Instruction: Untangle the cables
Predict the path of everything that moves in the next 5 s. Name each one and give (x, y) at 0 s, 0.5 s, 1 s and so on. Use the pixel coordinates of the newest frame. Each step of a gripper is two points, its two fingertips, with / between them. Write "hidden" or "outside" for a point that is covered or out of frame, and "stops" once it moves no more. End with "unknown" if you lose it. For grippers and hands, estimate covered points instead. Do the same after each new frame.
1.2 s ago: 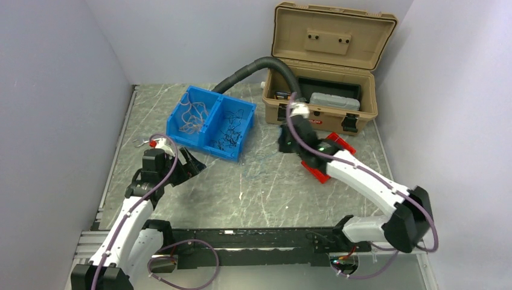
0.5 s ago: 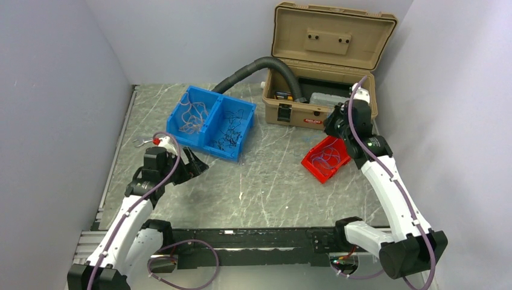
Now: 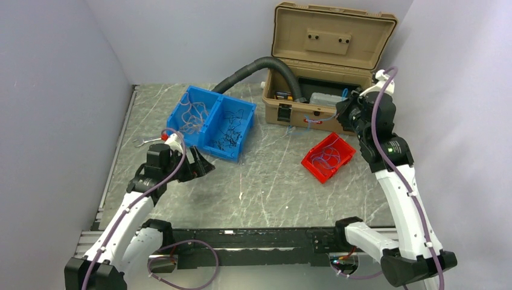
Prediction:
thin blue cable: (317, 119) (332, 147) (326, 156) stops
robot's left gripper: (197, 172)/(214, 167) (201, 171)/(217, 167) (200, 171)/(217, 167) (200, 171)/(216, 168) (199, 169)/(217, 166) (192, 161)/(210, 160) (176, 165)/(197, 161) (163, 167)/(185, 160) (154, 160)/(176, 152) (149, 156)/(172, 150) (149, 146)/(170, 142)
robot's right gripper: (339, 104)/(339, 104) (349, 127)/(350, 127) (335, 145)/(335, 145) (330, 153)/(334, 156) (334, 139)/(346, 152) (312, 137)/(331, 144) (310, 149)/(329, 153) (322, 146)/(342, 151) (326, 140)/(347, 145) (328, 137)/(350, 141) (327, 137)/(349, 140)

